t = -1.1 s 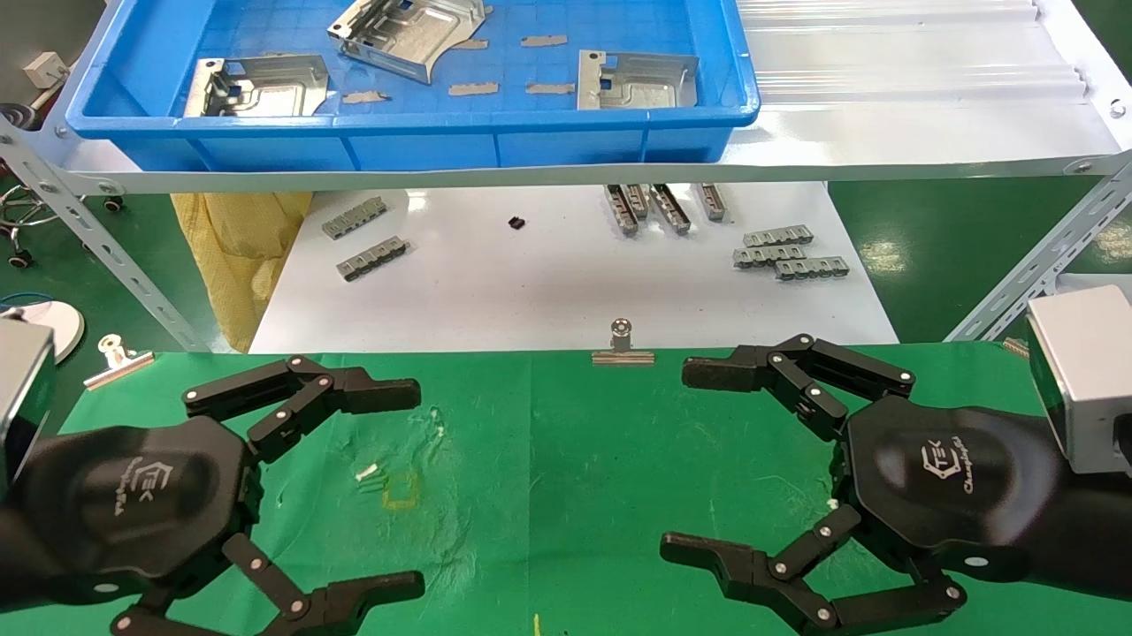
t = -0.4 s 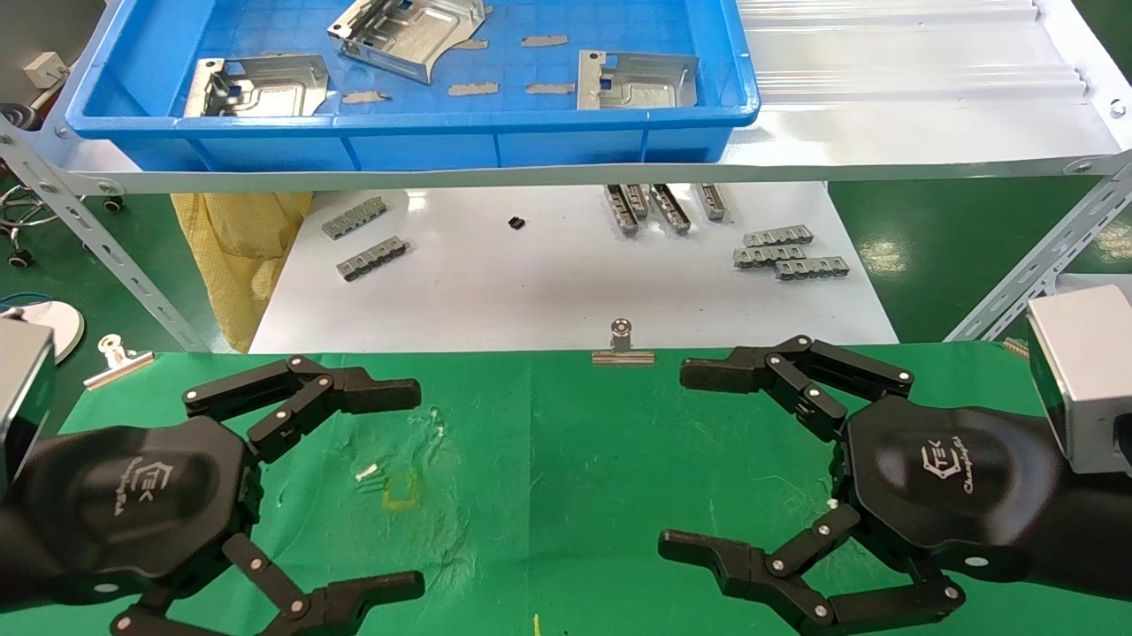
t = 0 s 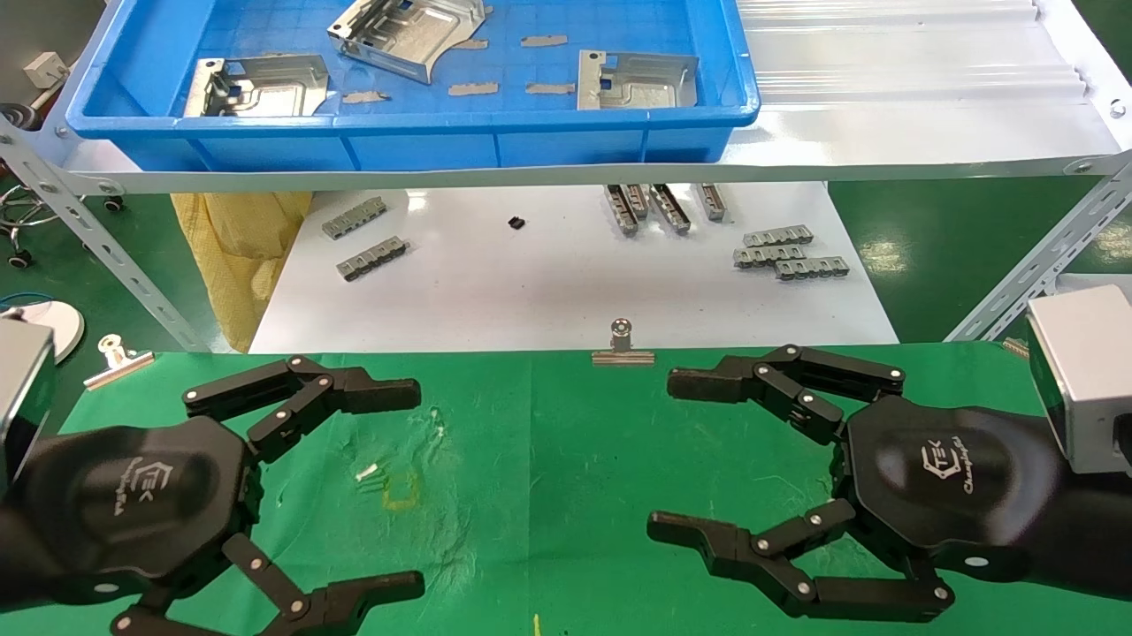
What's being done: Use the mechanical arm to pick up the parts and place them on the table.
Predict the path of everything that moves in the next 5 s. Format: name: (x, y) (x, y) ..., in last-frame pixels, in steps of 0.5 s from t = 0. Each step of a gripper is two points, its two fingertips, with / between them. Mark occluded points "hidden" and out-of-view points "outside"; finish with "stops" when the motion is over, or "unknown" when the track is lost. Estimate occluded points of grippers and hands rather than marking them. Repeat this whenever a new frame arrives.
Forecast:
stamped silver metal bracket: (409, 30) (409, 30) (409, 30) (409, 30) (409, 30) (409, 30) (409, 30) (409, 30) (412, 30) (446, 0) (516, 132)
robot's left gripper: (416, 565)/(415, 409) (416, 565)/(415, 409) (428, 522)/(420, 374) (500, 150)/(453, 64) outside (429, 8)/outside (411, 14)/outside (398, 14)/outside (393, 1)/outside outside (484, 41)/(479, 26)
robot's right gripper: (722, 513)/(727, 395) (707, 481)/(711, 416) (702, 455)/(704, 437) (702, 449)/(703, 443) (702, 449)/(703, 443) (702, 449)/(703, 443) (702, 455)/(704, 437) (708, 482)/(711, 415) (722, 512)/(726, 395) (730, 524)/(734, 389) (730, 524)/(734, 388)

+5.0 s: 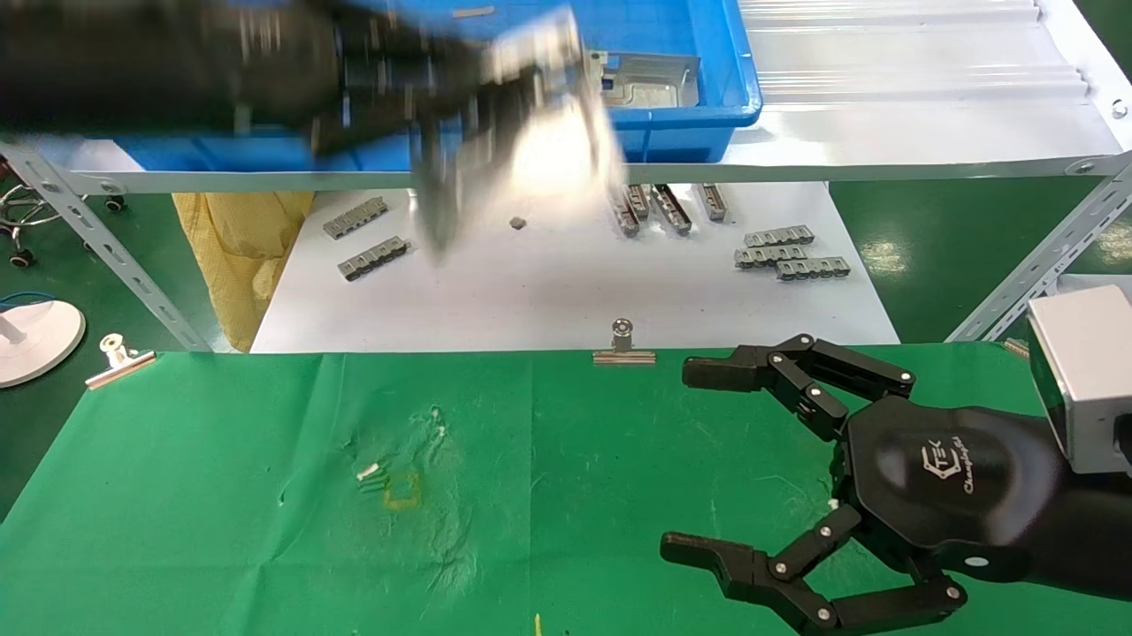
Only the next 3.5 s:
stamped silver metal bracket: (516, 132) (407, 382) (399, 446) (399, 474) stops
robot's left gripper: (484, 41)/(479, 26) (426, 297)/(425, 283) (408, 408)/(409, 397) (407, 434)/(409, 422) (407, 422)/(406, 400) (394, 418)/(377, 376) (393, 417)/(369, 355) (396, 401)/(369, 329)

